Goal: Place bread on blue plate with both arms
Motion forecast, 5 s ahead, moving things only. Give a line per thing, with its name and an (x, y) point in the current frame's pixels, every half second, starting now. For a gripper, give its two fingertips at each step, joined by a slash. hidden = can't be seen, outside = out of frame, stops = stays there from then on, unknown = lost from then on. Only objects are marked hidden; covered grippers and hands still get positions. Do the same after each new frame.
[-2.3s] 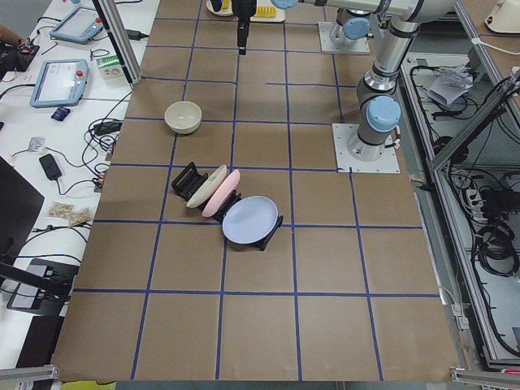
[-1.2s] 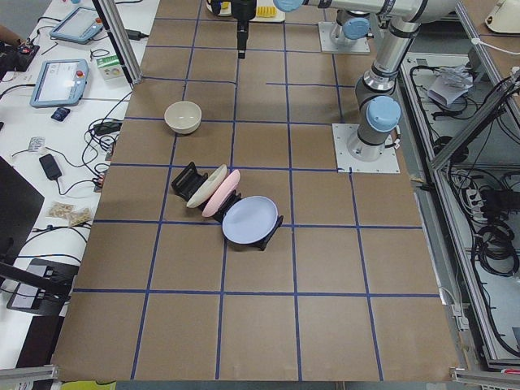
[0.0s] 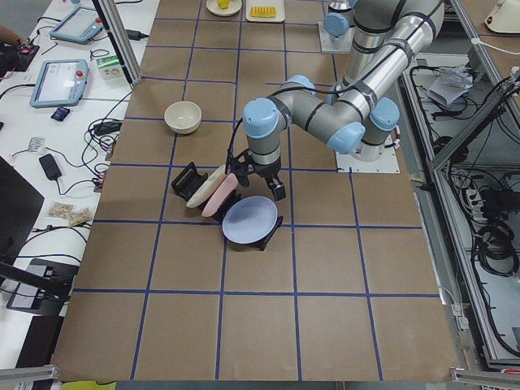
blue plate: (250, 219) (250, 219) (250, 219) (251, 220) (254, 220) (256, 220) (260, 199) (263, 176) (253, 135) (243, 94) (240, 77)
yellow ridged bread: (263, 11) (263, 11) (263, 11) (263, 10) (262, 7) (262, 4) hidden hidden hidden (248, 2) hidden
right gripper: (278, 200)/(283, 195) (276, 218)/(281, 213) (275, 236)/(279, 230) (272, 244)/(277, 239) (270, 244)/(274, 240) (267, 242)/(271, 240) (269, 219)/(273, 216) (269, 193)/(273, 190) (258, 153)/(262, 151) (246, 113)/(250, 112) (241, 98)/(244, 96)

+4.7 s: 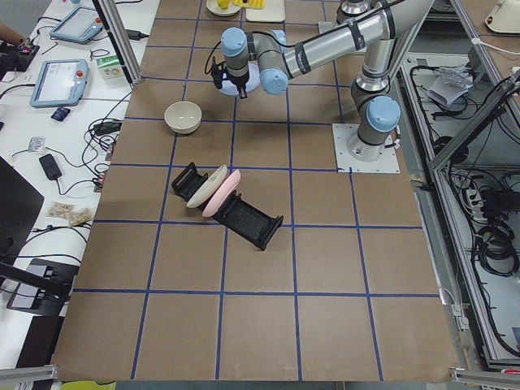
yellow ridged bread: (248, 2) hidden hidden hidden hidden (247, 76) stops
right gripper: (242, 98)/(245, 97) (240, 98)/(242, 96) (238, 98)/(239, 94) (237, 92)/(238, 88) (240, 71)/(240, 68) (243, 52)/(243, 48) (242, 56)/(242, 52) stops
left gripper: outside outside outside (237, 39)/(237, 35) (240, 58)/(239, 53) (242, 76)/(242, 71) (244, 73)/(243, 68) (243, 69)/(243, 64) (243, 61)/(243, 55) (243, 44)/(243, 39) outside

